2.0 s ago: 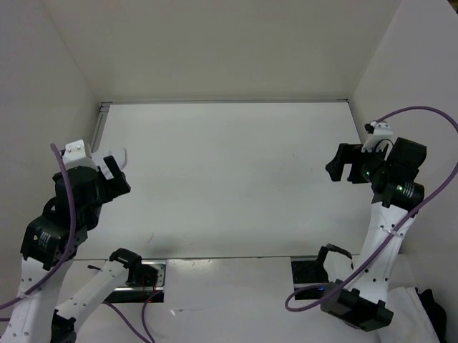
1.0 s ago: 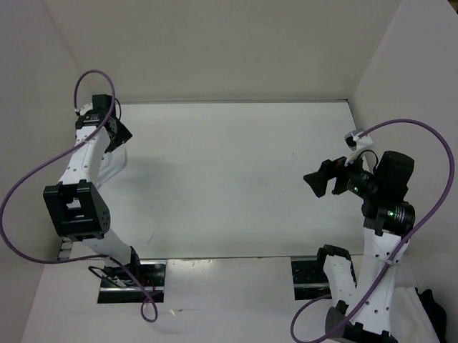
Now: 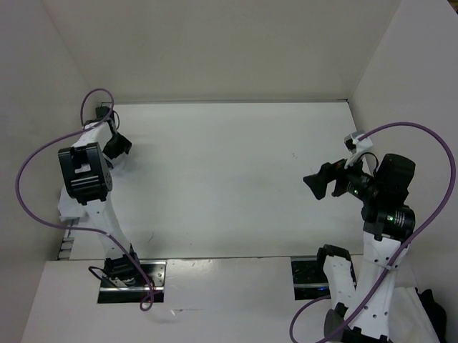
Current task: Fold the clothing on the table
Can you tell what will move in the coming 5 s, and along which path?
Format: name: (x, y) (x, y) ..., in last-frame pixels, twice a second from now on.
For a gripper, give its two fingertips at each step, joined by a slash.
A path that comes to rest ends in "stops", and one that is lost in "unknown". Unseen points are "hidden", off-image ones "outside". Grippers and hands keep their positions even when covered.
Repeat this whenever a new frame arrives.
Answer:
white cloth garment: (92, 182) (169, 163) (239, 145) (266, 140) (266, 140) (266, 140) (266, 142) (254, 134) (229, 115) (246, 153) (263, 172)
robot's left gripper: (112, 167)/(125, 154) (134, 157)/(134, 157) (208, 136)/(229, 130) (206, 147)/(227, 147) (222, 144)/(241, 145) (217, 136)/(234, 139) (226, 144)/(226, 144) (233, 103)/(233, 103) (234, 68)/(234, 68) (256, 132)/(256, 132) (275, 145)/(283, 147)
robot's right gripper: (305, 176)/(327, 166) (304, 178)/(327, 167) (305, 178)/(329, 167) (305, 179)/(330, 167) (305, 181)/(330, 168) (305, 182)/(330, 169) (304, 183)/(330, 170) (305, 186)/(333, 173) (304, 185)/(331, 171) (307, 158)/(330, 146) (309, 170)/(337, 158)

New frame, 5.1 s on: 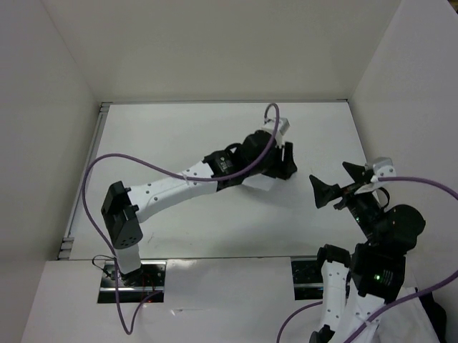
white cloth garment: (266, 174) (266, 189) (266, 189) (266, 189) (267, 189) (255, 168) (246, 137) (248, 128) (253, 129) (259, 135) (264, 141)
robot's left gripper: (281, 164)/(296, 168) (237, 162)/(262, 169) (213, 175)/(233, 182) (225, 181)/(237, 186) (234, 187)/(236, 188) (240, 167)/(240, 167) (259, 80)/(259, 80) (269, 94)/(269, 94) (273, 99)/(273, 99) (281, 102)/(281, 102) (280, 98)/(280, 98)
robot's right gripper: (313, 172)/(343, 161) (320, 168)/(352, 161) (317, 171)/(346, 164) (315, 172)/(345, 164) (315, 172)/(345, 164) (315, 172)/(344, 164) (303, 153)/(317, 150) (295, 168)/(302, 166) (287, 193)/(292, 194) (300, 166)/(318, 156) (314, 137)/(335, 134)

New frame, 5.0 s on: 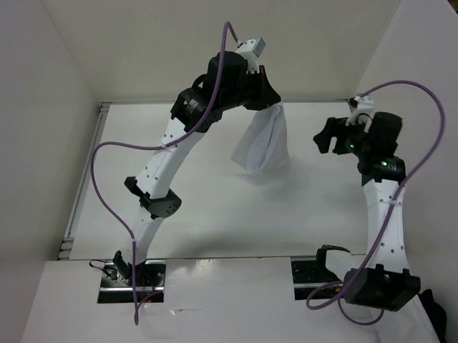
white cloth garment: (264, 141) (256, 136) (249, 130) (246, 124) (246, 123) (254, 122) (258, 115) (254, 122) (250, 152) (249, 159) (249, 159)
robot's left gripper: (280, 98)/(280, 98) (266, 92)/(266, 92) (266, 87)/(266, 87) (263, 79)/(263, 79) (259, 74)/(259, 74) (231, 80)/(231, 80) (226, 84)/(226, 84) (232, 113)/(235, 113) (196, 140)/(222, 139) (195, 173)/(216, 175) (198, 179)/(217, 179)
robot's right gripper: (314, 137)/(335, 134) (287, 141)/(306, 134) (267, 137)/(282, 129) (256, 131)/(271, 124) (261, 131)/(264, 130) (277, 113)/(277, 113) (278, 89)/(278, 89) (270, 137)/(287, 126) (281, 157)/(303, 144) (277, 173)/(295, 171) (277, 173)/(295, 175)

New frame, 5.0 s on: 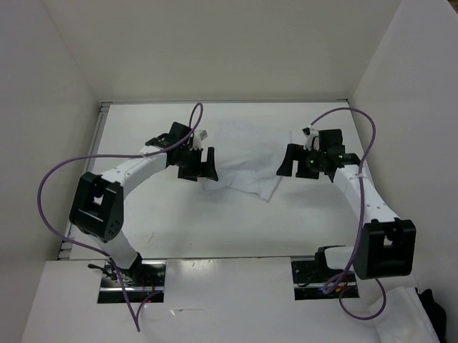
white cloth garment: (249, 159) (249, 159) (249, 159) (248, 154) (253, 156) (258, 158) (258, 158) (258, 159) (257, 159) (253, 152) (254, 139)
robot's left gripper: (198, 179)/(217, 179) (196, 186)/(214, 184) (204, 182)/(221, 179) (214, 185)/(217, 184) (211, 189)/(222, 187) (210, 193)/(226, 191) (221, 195)/(235, 192) (225, 195)/(229, 194) (224, 196)/(224, 196) (219, 180)/(219, 180) (223, 133)/(223, 133)
robot's right gripper: (277, 173)/(295, 175) (269, 189)/(282, 197) (265, 185)/(274, 192) (272, 178)/(272, 178) (291, 172)/(295, 173) (296, 172)/(314, 178) (291, 184)/(301, 188) (288, 187)/(292, 188) (293, 176)/(293, 176) (293, 160)/(293, 160) (292, 126)/(292, 126)

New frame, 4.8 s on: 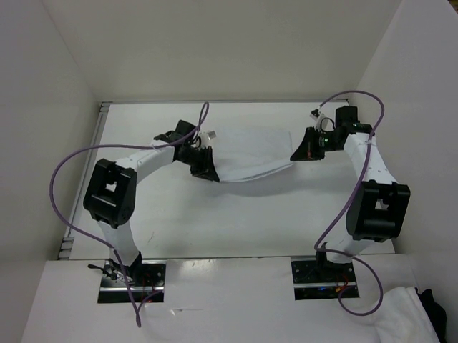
white cloth garment: (252, 154) (258, 117) (256, 173) (259, 179) (259, 179) (261, 178) (256, 176) (257, 170) (257, 164) (258, 160) (258, 159)
robot's left gripper: (218, 180)/(218, 180) (217, 121)/(217, 121) (202, 198)/(207, 197) (212, 199)/(223, 197) (232, 211)/(240, 209) (237, 210)/(237, 210) (229, 205)/(229, 205) (229, 201)/(229, 201) (230, 201)/(230, 201) (230, 188)/(231, 187) (214, 158)/(226, 157)
robot's right gripper: (291, 158)/(291, 158) (296, 107)/(296, 107) (294, 176)/(294, 176) (296, 177)/(296, 177) (296, 178)/(296, 178) (296, 178)/(296, 178) (292, 164)/(292, 164) (293, 142)/(293, 142) (280, 130)/(280, 130) (276, 123)/(277, 123) (273, 117)/(285, 121)

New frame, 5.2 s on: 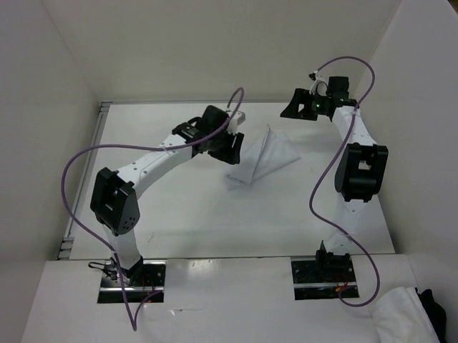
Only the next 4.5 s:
robot's left gripper: (226, 156)/(239, 161) (224, 159)/(239, 176) (232, 169)/(244, 185) (236, 177)/(244, 188) (243, 163)/(243, 164) (238, 169)/(251, 187) (242, 177)/(255, 194) (243, 182)/(250, 190) (246, 178)/(249, 183) (243, 164)/(253, 175)
robot's right gripper: (281, 115)/(294, 117) (300, 122)/(315, 123) (303, 121)/(318, 121) (302, 123)/(318, 123) (302, 127)/(316, 127) (300, 129)/(314, 130) (301, 130)/(315, 130) (302, 133)/(316, 133) stops

